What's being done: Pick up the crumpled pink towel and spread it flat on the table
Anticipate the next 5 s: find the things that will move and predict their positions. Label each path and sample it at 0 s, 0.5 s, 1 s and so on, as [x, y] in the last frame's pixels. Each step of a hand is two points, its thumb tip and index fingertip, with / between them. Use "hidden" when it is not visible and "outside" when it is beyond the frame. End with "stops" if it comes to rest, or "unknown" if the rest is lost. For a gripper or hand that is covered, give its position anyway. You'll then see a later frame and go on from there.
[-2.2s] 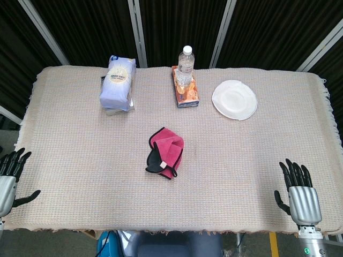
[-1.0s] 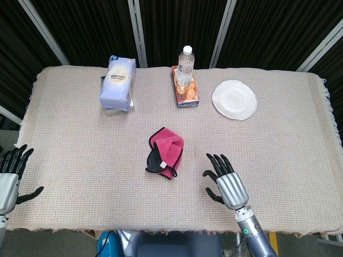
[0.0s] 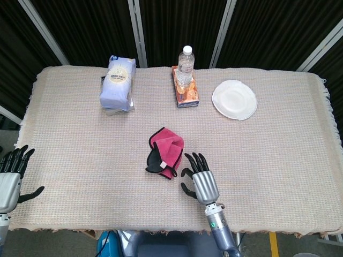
pink towel with black backing: [166, 153] [166, 153] [166, 153] [166, 153] [166, 153] [165, 153] [165, 152] [165, 150] [165, 142] [167, 127] [168, 127]
left robot hand: [44, 187]/[34, 149] [41, 185]/[30, 147] [42, 185]/[31, 147] [43, 185]/[33, 148] [44, 185]/[34, 148] [44, 185]/[34, 148] [45, 184]/[36, 147] [52, 179]/[44, 143] [71, 168]/[64, 131] [87, 154]/[82, 117] [114, 133]/[111, 96]
right robot hand: [182, 183]/[182, 176] [175, 180]/[176, 173] [174, 178]/[174, 174] [174, 176]/[174, 173] [174, 174]/[174, 171] [173, 162]/[173, 158] [173, 145]/[173, 140] [173, 127]/[173, 122] [171, 109]/[171, 104] [176, 93]/[175, 89] [171, 95]/[170, 90]

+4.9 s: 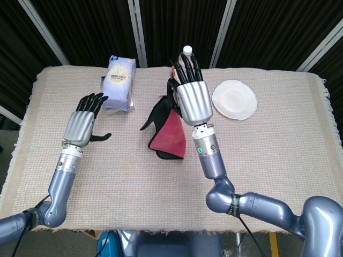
pink towel with black backing: [168, 127] [168, 127] [169, 128] [169, 128] [170, 128] [171, 128] [172, 128] [173, 128] [174, 126] [176, 124] [181, 112]
left robot hand: [111, 134]/[108, 97] [127, 128]/[126, 94] [137, 135]/[137, 110] [145, 137]/[146, 112] [151, 136]/[152, 111] [152, 130]/[152, 113] [150, 127]/[150, 119] [149, 123]/[149, 121] [150, 119]/[150, 117] [151, 114]/[151, 111] [154, 101]/[155, 99]
right robot hand: [170, 95]/[169, 90] [174, 94]/[174, 89] [175, 94]/[175, 90] [175, 95]/[175, 91] [176, 96]/[176, 92] [181, 95]/[181, 91] [184, 94]/[184, 90] [187, 94]/[187, 89] [193, 95]/[193, 91] [199, 96]/[199, 93] [215, 90]/[215, 86]

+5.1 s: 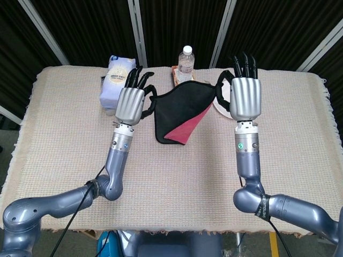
pink towel with black backing: [182, 110] [185, 108] [186, 106] [187, 114] [189, 126] [181, 137] [181, 146] [181, 149] [180, 152] [177, 156] [176, 160]
left robot hand: [154, 99]/[155, 96] [155, 89]/[156, 87] [154, 88]/[155, 85] [152, 99]/[153, 96] [146, 121]/[146, 118] [141, 145]/[142, 142] [148, 157]/[149, 154] [152, 165]/[153, 163] [151, 172]/[151, 169] [147, 179]/[147, 176] [144, 186]/[145, 183]
right robot hand: [218, 88]/[218, 85] [225, 89]/[225, 86] [228, 91]/[229, 88] [230, 99]/[230, 96] [234, 116]/[234, 113] [234, 134]/[234, 131] [231, 148]/[231, 145] [230, 158]/[230, 155] [230, 166]/[230, 163] [232, 174]/[232, 172] [232, 180]/[232, 178]

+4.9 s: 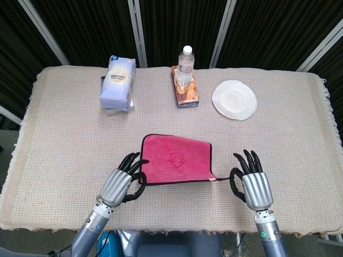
pink towel with black backing: [176, 160] [176, 164] [176, 167] [175, 169] [175, 172] [177, 177] stops
left robot hand: [144, 185]/[145, 182] [145, 191]/[145, 188] [143, 195]/[144, 192] [142, 198]/[143, 195] [141, 204]/[144, 196] [139, 216]/[148, 195] [137, 222]/[150, 195] [139, 217]/[154, 204] [138, 219]/[155, 207] [134, 223]/[151, 211] [129, 226]/[146, 214]
right robot hand: [232, 179]/[232, 177] [234, 183]/[234, 181] [232, 188]/[232, 185] [231, 191]/[231, 189] [231, 195]/[229, 187] [233, 200]/[228, 179] [235, 202]/[232, 175] [236, 202]/[234, 174] stops

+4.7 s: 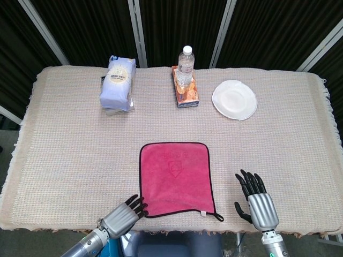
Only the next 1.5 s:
left robot hand: [131, 225]/[148, 213] [128, 226]/[145, 214] [126, 227]/[144, 211] [131, 226]/[151, 196]

